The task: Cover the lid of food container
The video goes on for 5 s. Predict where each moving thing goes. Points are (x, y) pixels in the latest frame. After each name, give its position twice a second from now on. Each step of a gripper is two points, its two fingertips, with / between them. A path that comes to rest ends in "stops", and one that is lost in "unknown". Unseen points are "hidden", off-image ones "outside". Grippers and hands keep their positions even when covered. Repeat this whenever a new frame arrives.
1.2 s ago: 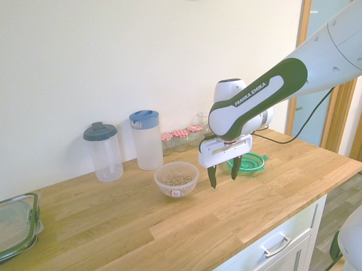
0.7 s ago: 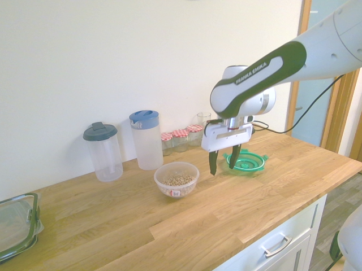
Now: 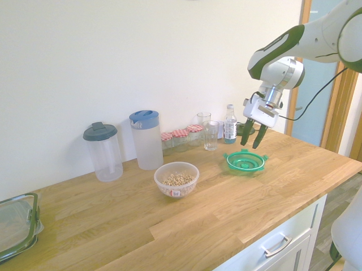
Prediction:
green round container lid: (245, 161) (245, 161) (245, 161) (245, 161) (244, 162) (243, 161) (244, 150) (241, 128) (225, 131) (211, 136) (197, 141)
robot gripper: (243, 146)/(254, 148) (253, 148)/(262, 154) (246, 154)/(256, 158) (244, 155)/(255, 160) (247, 160)/(253, 162) (250, 162)/(252, 163) (251, 150)/(253, 151) (247, 124)/(250, 124) (230, 123)/(232, 122) (212, 131)/(214, 129) (194, 139)/(196, 136)

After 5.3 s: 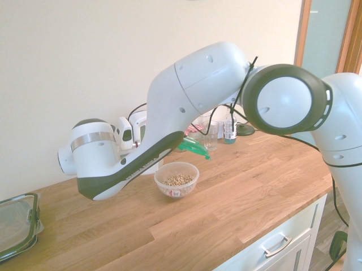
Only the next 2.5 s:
green round container lid: (188, 145) (183, 154) (179, 164) (176, 168) (173, 171) (171, 174)
robot gripper: (183, 145)/(184, 141) (178, 155)/(179, 152) (173, 166)/(174, 162) (167, 173)/(170, 164) (161, 180)/(168, 163) (157, 185)/(165, 163)

